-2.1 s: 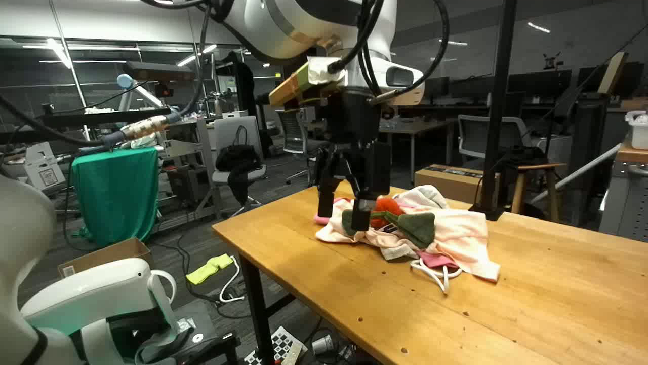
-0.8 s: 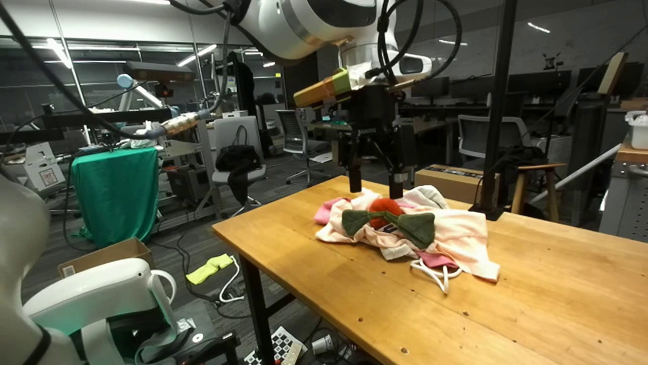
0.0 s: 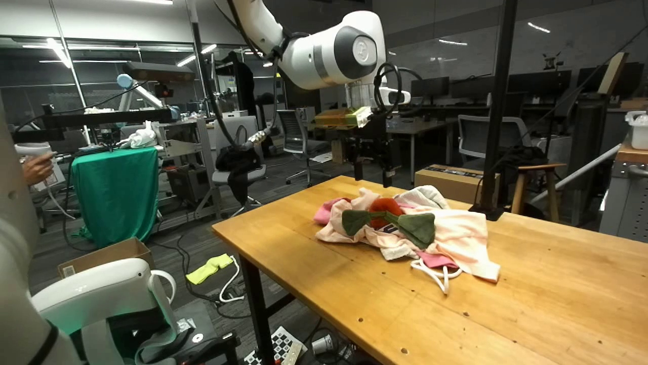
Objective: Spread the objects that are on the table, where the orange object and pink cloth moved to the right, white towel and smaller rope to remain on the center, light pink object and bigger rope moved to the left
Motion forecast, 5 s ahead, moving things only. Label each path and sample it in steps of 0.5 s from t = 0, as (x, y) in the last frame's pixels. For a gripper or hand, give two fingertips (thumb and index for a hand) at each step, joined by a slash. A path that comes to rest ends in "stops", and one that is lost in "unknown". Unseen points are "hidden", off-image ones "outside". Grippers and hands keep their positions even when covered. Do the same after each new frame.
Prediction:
orange plush radish with green leaves: (389, 220) (389, 220) (388, 221) (387, 221) (386, 224) (387, 229) (391, 233) (412, 227) (463, 218) (549, 247) (606, 309)
thin white rope: (436, 274) (436, 274) (436, 274) (436, 274) (437, 274) (440, 277) (445, 279) (453, 281) stops
hand on the left: (47, 154)/(54, 156) (54, 166)/(58, 171) outside outside outside outside outside outside outside outside outside
gripper: (388, 186)/(361, 180) (393, 203)/(373, 195) (409, 212)/(391, 204) (410, 216)/(392, 208) (402, 218)/(386, 212) (400, 223)/(392, 219) (399, 225)/(398, 224) (419, 215)/(418, 214) (474, 193)/(473, 192) (570, 208)/(568, 207) outside

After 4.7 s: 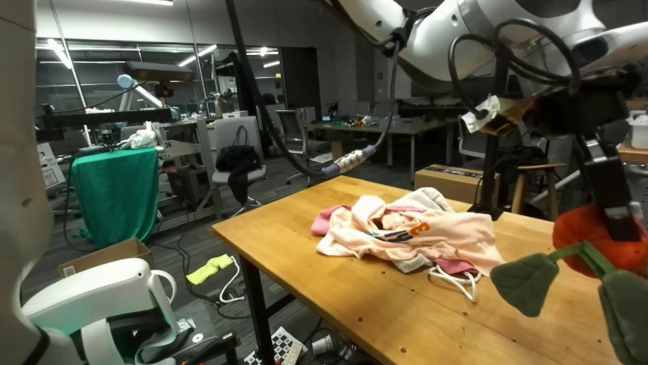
orange plush radish with green leaves: (592, 274) (618, 340) hidden hidden hidden hidden hidden hidden hidden hidden hidden
gripper: (632, 238)/(630, 237) outside outside outside (574, 216)/(579, 206) (461, 202)/(459, 195) (432, 222)/(418, 215) (431, 242)/(403, 234) (426, 256)/(394, 249) (414, 260)/(403, 257) (417, 241)/(414, 241)

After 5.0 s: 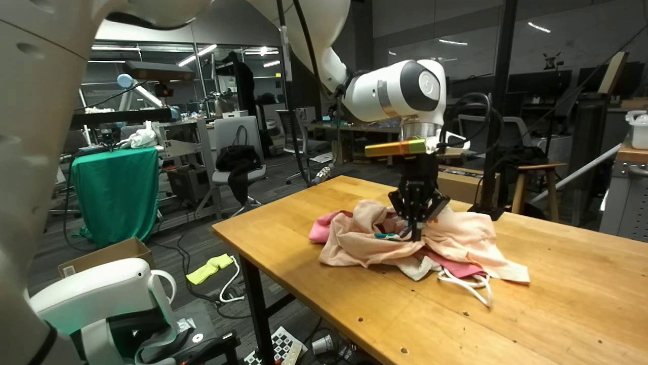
light pink printed shirt: (420, 239) (427, 213) (456, 160) (426, 150) (397, 141) (372, 147) (356, 158) (345, 160) (343, 166) (344, 178) (345, 181)
hand on the left: outside outside outside outside (78, 82)/(88, 83) (90, 90)/(99, 92) outside outside outside outside outside
gripper: (417, 241)/(414, 241) (432, 171)/(430, 171) (447, 97)/(445, 97) (440, 48)/(438, 49) (395, 72)/(394, 72) (368, 102)/(367, 102) (353, 122)/(352, 122) (341, 123)/(341, 123) (341, 126)/(341, 125) (341, 135)/(339, 132) (351, 139)/(346, 135)

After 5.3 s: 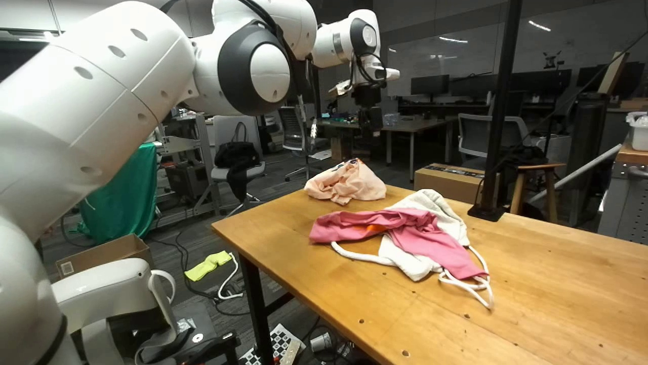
white towel: (423, 233) (423, 233) (423, 233) (423, 233) (423, 233) (423, 233) (424, 232) (440, 218) (454, 200) (465, 181) (475, 170)
pink cloth: (403, 238) (403, 238) (403, 238) (403, 238) (403, 238) (403, 238) (403, 238) (419, 229) (430, 221) (438, 214) (438, 218)
thick white rope: (383, 254) (383, 254) (383, 254) (383, 254) (383, 254) (383, 254) (383, 254) (397, 246) (409, 239) (419, 235) (420, 234)
thin white rope: (468, 278) (468, 278) (468, 278) (468, 278) (468, 278) (468, 278) (468, 278) (480, 268) (489, 260) (496, 255) (501, 254)
gripper: (377, 144)/(368, 142) (417, 166)/(397, 165) (431, 189)/(404, 187) (431, 196)/(403, 194) (435, 206)/(407, 203) (440, 208)/(414, 204) (439, 206)/(430, 204) (448, 189)/(446, 189) (461, 166)/(458, 166) (469, 144)/(467, 143) (479, 131)/(478, 130)

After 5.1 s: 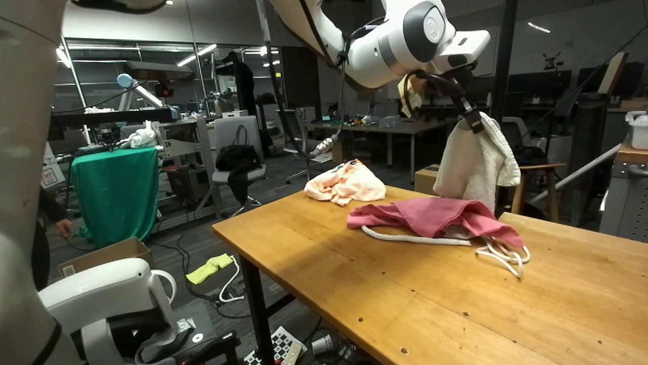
white towel: (476, 168) (483, 152) (495, 128) (498, 120) (483, 142) (462, 177) (440, 212) (438, 242) (437, 271) (438, 289) (438, 297)
gripper: (480, 130)/(479, 129) (484, 119)/(483, 117) (504, 71)/(503, 69) (519, 39)/(518, 37) (491, 81)/(490, 80) (475, 112)/(473, 111) (461, 145)/(460, 144) (457, 180)/(456, 179) (461, 213)/(460, 211) (454, 246)/(453, 244) (458, 260)/(451, 249)

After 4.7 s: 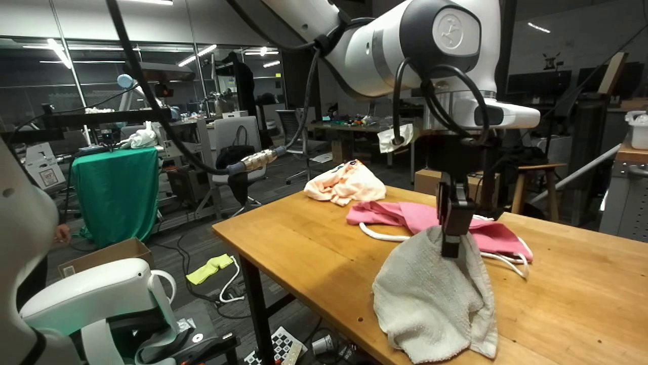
hand on the left: outside outside outside (37, 146)/(45, 145) (57, 156)/(66, 154) (68, 161)/(77, 159) outside outside outside outside outside
hand on the right: (70, 233)/(66, 242) (69, 232)/(65, 241) (67, 231)/(63, 240) (65, 229)/(62, 238) (61, 227)/(58, 236) (59, 226)/(56, 234) outside outside outside outside outside
gripper: (452, 257)/(450, 253) (470, 242)/(455, 229) (461, 176)/(435, 174) (456, 164)/(422, 166) (444, 170)/(407, 172) (439, 184)/(403, 185) (438, 198)/(403, 200) (439, 208)/(404, 209) (437, 213)/(403, 212) (438, 220)/(404, 218) (436, 228)/(406, 226)

